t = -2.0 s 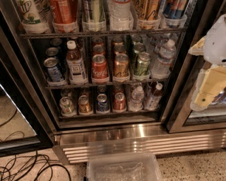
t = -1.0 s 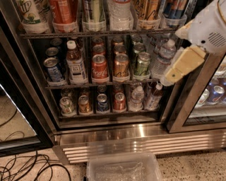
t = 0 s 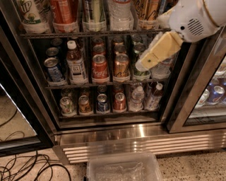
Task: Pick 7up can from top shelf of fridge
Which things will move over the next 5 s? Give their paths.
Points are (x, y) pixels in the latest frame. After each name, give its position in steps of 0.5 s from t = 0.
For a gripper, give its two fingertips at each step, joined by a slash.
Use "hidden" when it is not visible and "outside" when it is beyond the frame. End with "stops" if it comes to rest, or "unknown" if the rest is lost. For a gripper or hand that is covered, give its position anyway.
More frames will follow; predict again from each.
yellow two-finger gripper: (138, 67)/(158, 19) (109, 53)/(142, 7) (88, 39)/(124, 0) (69, 31)/(107, 0) (31, 24)/(74, 0) (2, 15)/(44, 0) (0, 5)/(26, 0) (0, 7)/(25, 0) (0, 17)/(33, 1) (0, 31)/(45, 7) (0, 45)/(59, 21)

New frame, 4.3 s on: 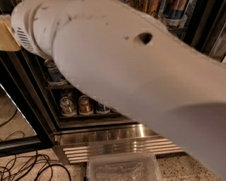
yellow two-finger gripper: (0, 27)/(41, 2) (0, 40)/(55, 16) (1, 54)/(68, 30) (10, 68)/(84, 48) (20, 70)/(91, 52) (21, 62)/(90, 44) (20, 46)/(85, 28) (17, 47)/(82, 27) (8, 44)/(74, 23) (0, 38)/(64, 17) (0, 30)/(60, 10)

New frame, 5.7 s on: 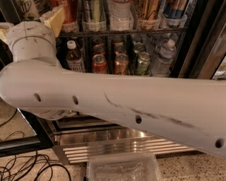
yellow two-finger gripper: (0, 24)/(61, 7) (0, 23)/(54, 5) (0, 23)/(47, 5) (0, 24)/(47, 6) (0, 23)/(43, 8) (0, 21)/(40, 8) (2, 19)/(41, 8) (5, 14)/(43, 4) (7, 9)/(44, 0) (8, 4)/(41, 0) (11, 1)/(39, 0)

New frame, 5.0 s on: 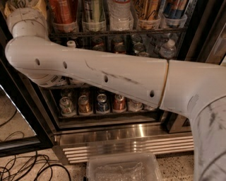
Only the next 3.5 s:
white 7up can: (28, 8) (28, 7) (27, 5) (27, 3) (34, 5) (38, 15) (35, 40) (29, 48)
yellow two-finger gripper: (11, 1)/(39, 0) (11, 0)/(38, 0) (10, 0)/(38, 0) (9, 0)/(38, 0) (15, 0)/(44, 0) (20, 8)/(47, 7) (16, 33)/(43, 28) (10, 42)/(38, 36)

